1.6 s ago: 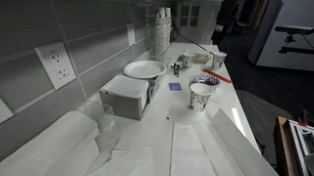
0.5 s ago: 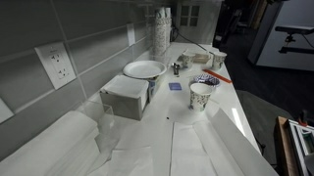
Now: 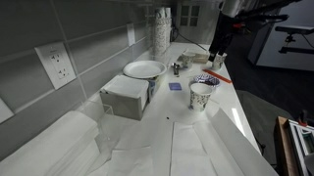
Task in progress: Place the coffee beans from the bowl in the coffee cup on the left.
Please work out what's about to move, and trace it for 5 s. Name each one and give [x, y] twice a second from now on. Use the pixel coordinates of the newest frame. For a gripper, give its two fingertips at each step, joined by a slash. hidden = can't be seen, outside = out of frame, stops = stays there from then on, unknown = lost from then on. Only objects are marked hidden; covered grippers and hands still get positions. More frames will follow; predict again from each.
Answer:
blue patterned paper bowl: [207, 82] [207, 82] [207, 82] [207, 82] [207, 82] [206, 82] [205, 80] [212, 70] [217, 61] [217, 64] [216, 77]
gripper: [219, 56]/[211, 62] [218, 68]/[209, 74] [212, 76]/[203, 82] [205, 80]/[196, 86] [201, 85]/[196, 89] [199, 86]/[197, 87] [199, 83]/[199, 84] [205, 73]/[204, 73] [211, 62]/[210, 63] [208, 71]/[208, 72] [207, 79]/[206, 80]

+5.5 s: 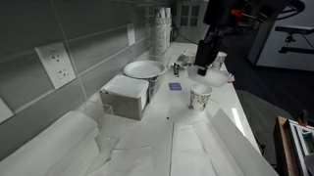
blue patterned paper bowl: [209, 76] [207, 75] [206, 73] [204, 68] [208, 70] [208, 70] [208, 71] [207, 70] [205, 71] [203, 71] [202, 71]
gripper: [200, 75]/[199, 76] [200, 74]/[199, 74] [199, 72]/[199, 72] [199, 66]/[199, 66] [203, 69]/[202, 69] [204, 67]/[204, 67] [205, 67]/[205, 67] [203, 66]/[203, 65] [202, 66]/[202, 65] [200, 65]/[199, 64] [198, 64]/[198, 63]

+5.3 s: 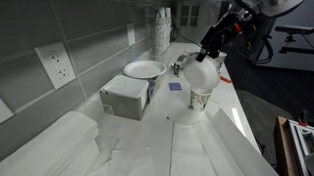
blue patterned paper bowl: [201, 71] [201, 71] [202, 70] [202, 69] [203, 67] [203, 63] [203, 63] [204, 59] [209, 59] [217, 61] [224, 67]
gripper: [198, 64]/[197, 63] [197, 61]/[197, 60] [199, 62]/[198, 61] [200, 61]/[200, 59] [202, 57]/[202, 55] [202, 52]/[202, 50] [203, 51]/[204, 50] [202, 51]/[202, 49] [205, 55]/[205, 55] [212, 60]/[211, 60] [217, 71]/[217, 71]

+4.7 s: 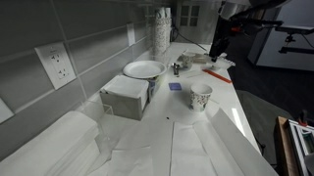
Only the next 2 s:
blue patterned paper bowl: [219, 62] [223, 68] [217, 72] [214, 77] [213, 78]
gripper: [214, 64]/[214, 64] [216, 72]/[215, 72] [210, 75]/[209, 75] [208, 78]/[207, 79] [206, 70]/[200, 74]

